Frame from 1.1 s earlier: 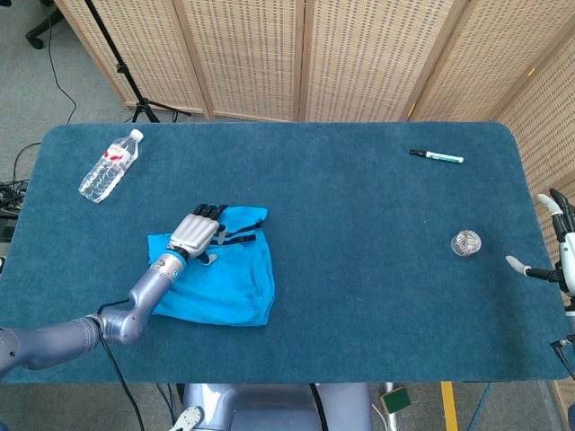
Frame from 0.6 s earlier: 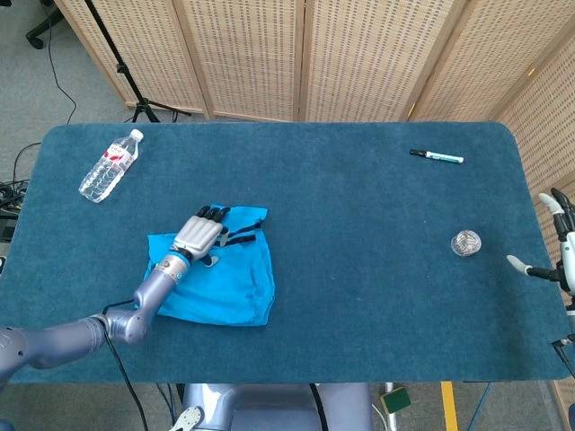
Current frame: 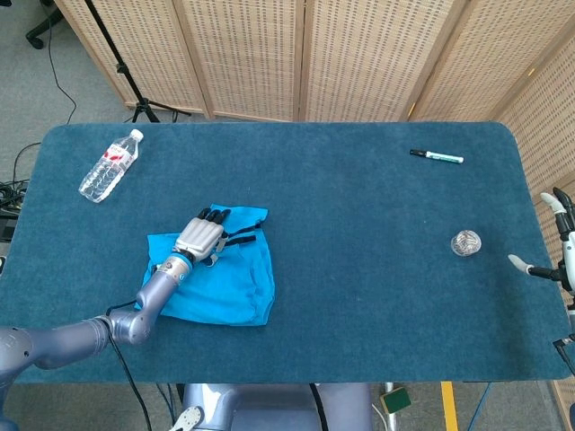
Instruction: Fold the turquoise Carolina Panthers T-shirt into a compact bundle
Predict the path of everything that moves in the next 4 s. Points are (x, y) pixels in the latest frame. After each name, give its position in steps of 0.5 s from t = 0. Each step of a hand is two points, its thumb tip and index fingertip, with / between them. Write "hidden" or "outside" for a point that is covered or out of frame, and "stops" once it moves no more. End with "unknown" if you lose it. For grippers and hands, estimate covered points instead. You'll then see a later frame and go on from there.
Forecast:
left robot hand: (214, 255)/(217, 251) (215, 251)/(217, 248) (225, 245)/(229, 242) (232, 239)/(236, 236) (241, 237)/(244, 233) (244, 241)/(257, 208) (240, 234)/(253, 182) (159, 224)/(160, 163) (75, 263)/(55, 204)

